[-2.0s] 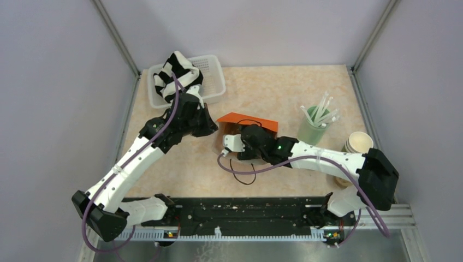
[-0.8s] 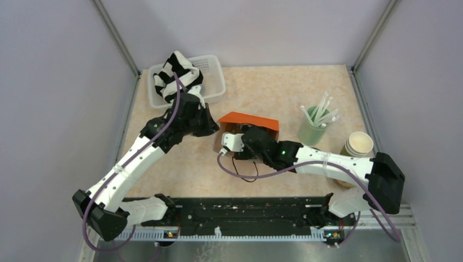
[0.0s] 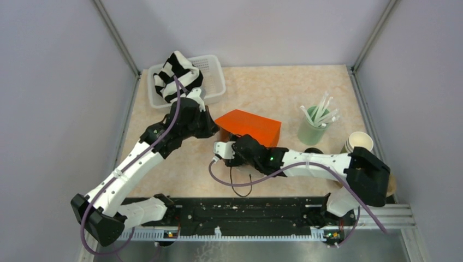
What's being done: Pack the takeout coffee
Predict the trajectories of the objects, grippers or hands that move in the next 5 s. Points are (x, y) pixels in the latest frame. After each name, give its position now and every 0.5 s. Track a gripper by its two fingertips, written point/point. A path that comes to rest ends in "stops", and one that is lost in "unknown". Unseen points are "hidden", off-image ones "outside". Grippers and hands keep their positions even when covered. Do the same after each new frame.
robot's right gripper: (238, 151)/(241, 134) (241, 146)/(245, 128) (253, 146)/(254, 129) (262, 141)/(260, 124) (257, 136)/(256, 119) (257, 134)/(259, 117) (258, 139)/(260, 118) (255, 134)/(258, 118) (257, 131)/(260, 117) (246, 142)/(251, 123) (245, 132)/(250, 121)

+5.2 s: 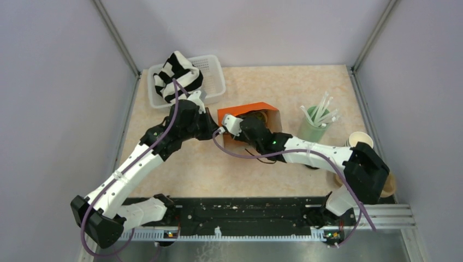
orange paper bag: (250, 128) (248, 128) (246, 127) (244, 125) (243, 123) (241, 121) stops
robot's right gripper: (246, 129)/(250, 123) (248, 124)/(250, 123) (243, 132)/(253, 120) (241, 126)/(246, 120) (243, 123)/(244, 122) (238, 125)/(248, 116) (237, 118)/(239, 116) (245, 114)/(245, 114) (247, 124)/(254, 117) (243, 124)/(254, 115) (240, 132)/(239, 120)

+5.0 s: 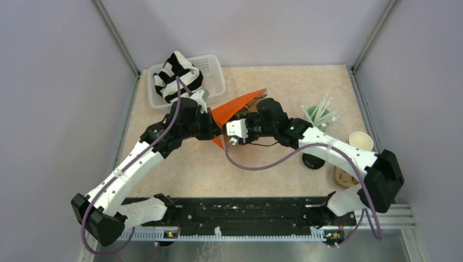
robot's right gripper: (239, 132)/(238, 120) (242, 130)/(236, 115) (241, 131)/(235, 115) (237, 126)/(232, 113) (236, 123)/(234, 116) (243, 129)/(241, 116) (238, 133)/(232, 116) (229, 129)/(225, 118) (231, 126)/(230, 119) (242, 136)/(241, 120) (255, 129)/(270, 109)

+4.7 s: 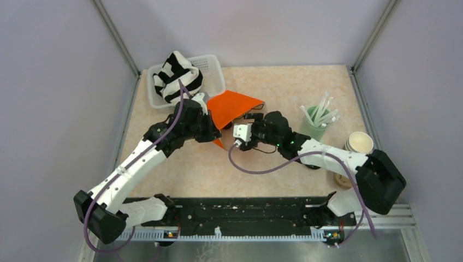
orange paper bag: (234, 117) (234, 119) (235, 119) (239, 118) (240, 120) (241, 122) (242, 123) (241, 122) (238, 125) (236, 131) (236, 135)
green coffee cup with black lid: (232, 119) (232, 119) (233, 119) (243, 121) (247, 123) (247, 124) (248, 124) (248, 123) (246, 131) (245, 139) hidden
robot's left gripper: (221, 135)/(221, 135) (221, 133)/(221, 133) (221, 134)/(221, 134) (211, 135)/(224, 130) (198, 131)/(217, 125) (193, 98)/(214, 93) (206, 100)/(216, 100) (215, 97)/(215, 97) (211, 96)/(211, 96) (215, 104)/(215, 104) (216, 106)/(216, 106)
robot's right gripper: (240, 136)/(243, 117) (264, 118)/(283, 102) (257, 109)/(272, 102) (257, 106)/(257, 106) (266, 111)/(266, 111) (268, 112)/(268, 112) (269, 113)/(269, 113) (269, 113)/(270, 113) (269, 116)/(282, 107) (224, 135)/(227, 129) (228, 134)/(230, 132)

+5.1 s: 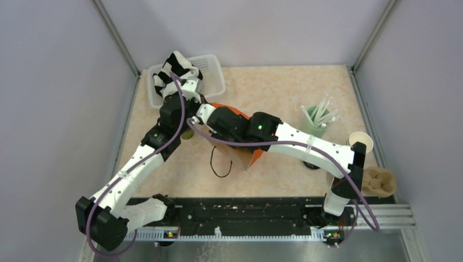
robot's right gripper: (229, 136)/(230, 133) (231, 145)/(233, 142) (234, 146)/(237, 140) (233, 147)/(234, 144) (245, 143)/(249, 137) (238, 149)/(245, 135) (237, 150)/(246, 133) (238, 147)/(244, 136) (237, 144)/(244, 132) (234, 137)/(242, 125) (226, 139)/(233, 125)

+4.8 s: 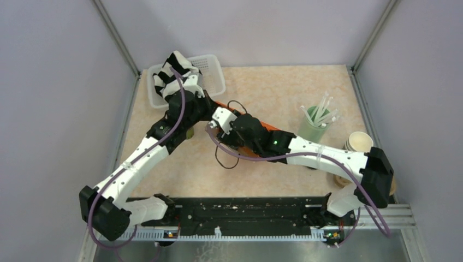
green coffee cup with black lid: hidden (233, 130) (245, 115) (250, 102) (244, 92) (235, 89) (230, 87) (219, 95) (210, 108) (208, 114) (208, 115)
robot's left gripper: (220, 105)/(220, 105) (219, 108)/(219, 108) (221, 99)/(230, 97) (210, 99)/(225, 93) (238, 106)/(236, 101) (242, 105)/(236, 103) (241, 105)/(241, 106) (213, 101)/(223, 115) (202, 110)/(212, 126) (200, 115)/(210, 131) (200, 115)/(209, 131)
robot's right gripper: (228, 134)/(236, 122) (223, 133)/(232, 121) (235, 104)/(249, 96) (248, 97)/(263, 92) (241, 76)/(256, 75) (233, 74)/(247, 73) (226, 81)/(249, 79) (251, 107)/(273, 97) (217, 107)/(236, 98) (210, 110)/(230, 96) (204, 110)/(223, 97)

